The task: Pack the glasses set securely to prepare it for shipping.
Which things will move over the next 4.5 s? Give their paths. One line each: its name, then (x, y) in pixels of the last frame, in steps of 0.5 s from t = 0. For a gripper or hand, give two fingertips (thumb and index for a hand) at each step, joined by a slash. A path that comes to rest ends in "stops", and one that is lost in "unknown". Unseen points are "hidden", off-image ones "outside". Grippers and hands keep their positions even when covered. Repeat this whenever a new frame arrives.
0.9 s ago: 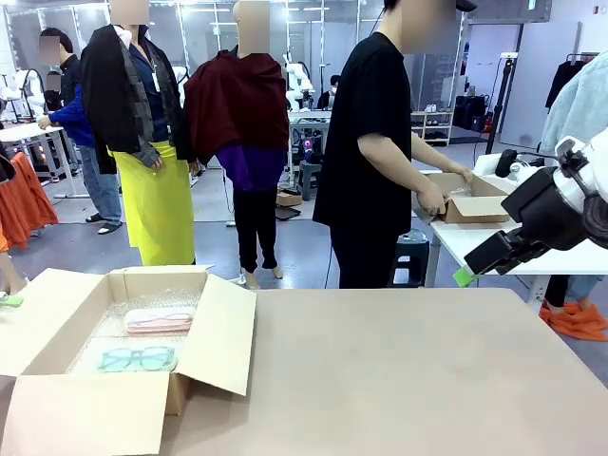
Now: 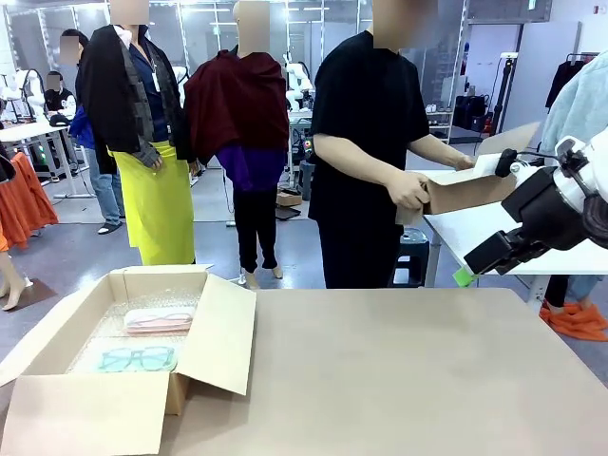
empty cardboard box lined with bubble wrap: (465, 186) (410, 231) (359, 281) (310, 333) stops
hand on the left: (428, 180)/(427, 199) (344, 221)/(325, 247) (289, 235)/(271, 250) (242, 242)/(229, 241) (232, 248)/(216, 243) (252, 255)/(237, 255) (291, 265)/(282, 273) (357, 262)/(349, 270) (390, 261)/(381, 268) (395, 265)/(386, 272)
hand on the right: (467, 168)/(476, 171) (441, 190)/(451, 192) (402, 227)/(411, 227) (360, 267)/(369, 265) (367, 268)/(377, 269) (382, 262)/(389, 265) (404, 253)/(409, 256) (406, 242)/(410, 246) outside outside
robot's left gripper: outside outside outside (28, 226)/(25, 241) (81, 201)/(84, 196) (126, 238)/(131, 215) (128, 246)/(131, 224) stops

